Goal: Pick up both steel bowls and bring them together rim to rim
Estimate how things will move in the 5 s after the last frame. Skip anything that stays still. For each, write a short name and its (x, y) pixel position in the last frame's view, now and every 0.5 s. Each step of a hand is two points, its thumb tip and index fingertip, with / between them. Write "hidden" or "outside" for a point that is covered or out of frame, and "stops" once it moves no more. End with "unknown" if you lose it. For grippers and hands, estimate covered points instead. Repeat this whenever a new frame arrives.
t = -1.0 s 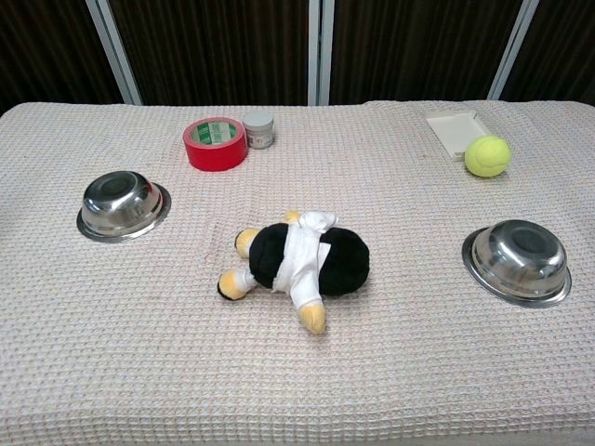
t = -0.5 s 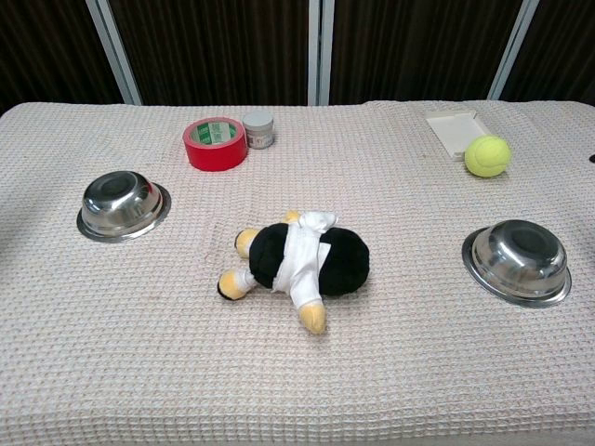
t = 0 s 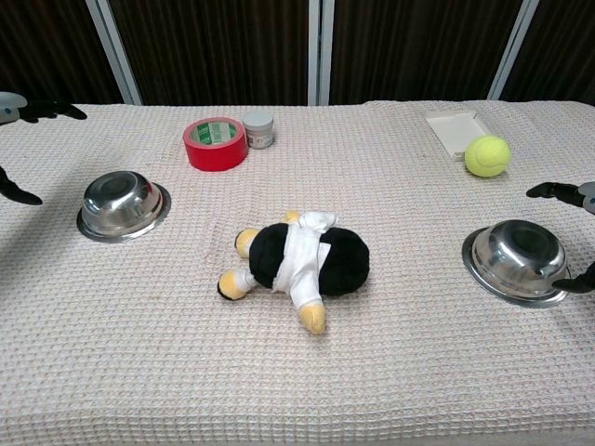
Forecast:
steel bowl: (124, 206) (124, 206) (124, 207) (125, 211) (129, 200) (135, 142) (153, 63) (190, 29) (199, 29) (187, 30) (185, 25)
steel bowl: (517, 263) (517, 263) (516, 262) (513, 260) (512, 249) (506, 187) (455, 84) (348, 32) (276, 26) (261, 28) (262, 27)
left robot hand: (42, 202)/(86, 117) (86, 219)/(142, 147) (102, 238)/(157, 171) (107, 244)/(158, 185) (113, 234)/(157, 174) (130, 179)/(155, 104) (163, 87)/(158, 21) (203, 30)/(186, 0) (217, 30)/(197, 0) (211, 27)/(188, 0) (207, 17)/(186, 0)
right robot hand: (552, 284)/(526, 193) (539, 286)/(514, 202) (526, 285)/(499, 208) (520, 286)/(493, 214) (518, 274)/(493, 204) (511, 215)/(496, 137) (450, 112)/(454, 38) (335, 45)/(353, 0) (266, 30)/(285, 0) (250, 34)/(270, 0) (250, 33)/(270, 0)

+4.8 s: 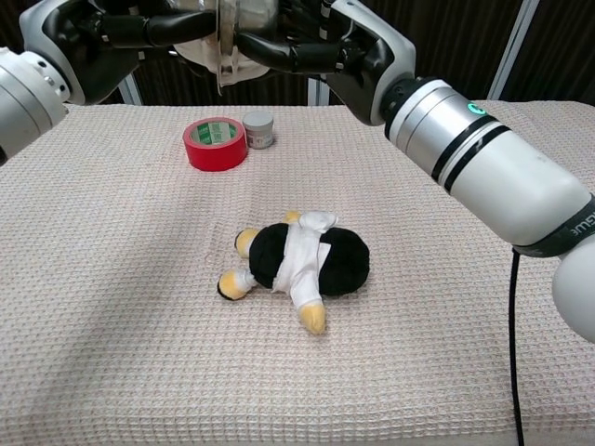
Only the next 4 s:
steel bowl: (193, 33) (173, 12) (167, 22) (120, 90) (86, 150) (109, 177) (124, 196) stops
steel bowl: (249, 33) (281, 19) (270, 24) (403, 136) (506, 230) (489, 248) (483, 260) (473, 286) (473, 286)
left robot hand: (216, 21)/(193, 0) (194, 9)/(175, 0) (186, 19)/(167, 0) (128, 106)/(128, 54) (84, 182)/(103, 106) (96, 208)/(132, 143) (99, 218)/(141, 142) (90, 198)/(125, 116) outside
right robot hand: (236, 39)/(258, 0) (270, 24)/(288, 0) (258, 29)/(277, 0) (404, 156)/(398, 95) (517, 261)/(490, 176) (504, 277)/(470, 198) (506, 278)/(469, 194) (520, 264)/(487, 154) outside

